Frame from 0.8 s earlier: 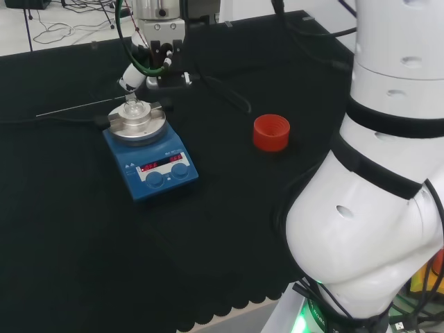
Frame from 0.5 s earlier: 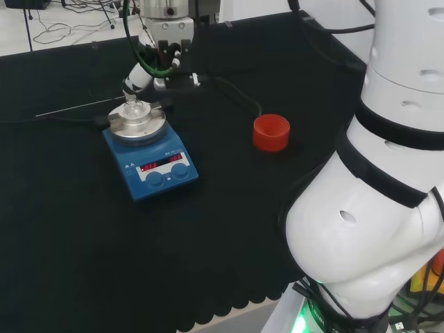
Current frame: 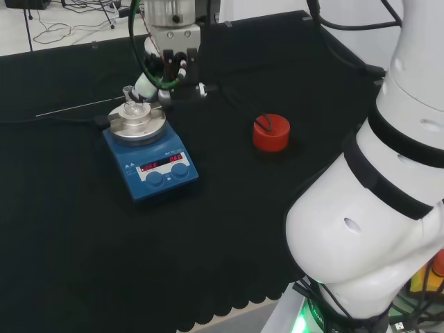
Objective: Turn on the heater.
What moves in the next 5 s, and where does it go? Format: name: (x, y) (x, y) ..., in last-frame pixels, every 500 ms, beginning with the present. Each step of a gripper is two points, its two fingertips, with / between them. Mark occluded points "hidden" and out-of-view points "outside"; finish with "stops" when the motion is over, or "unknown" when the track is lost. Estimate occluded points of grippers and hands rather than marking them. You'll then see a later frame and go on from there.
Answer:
robot gripper: (138, 100)/(165, 93) (142, 126)/(168, 118) (148, 151)/(173, 140) (162, 166)/(185, 153) (168, 179)/(191, 165) (171, 187)/(194, 173) (171, 190)/(195, 176) stops

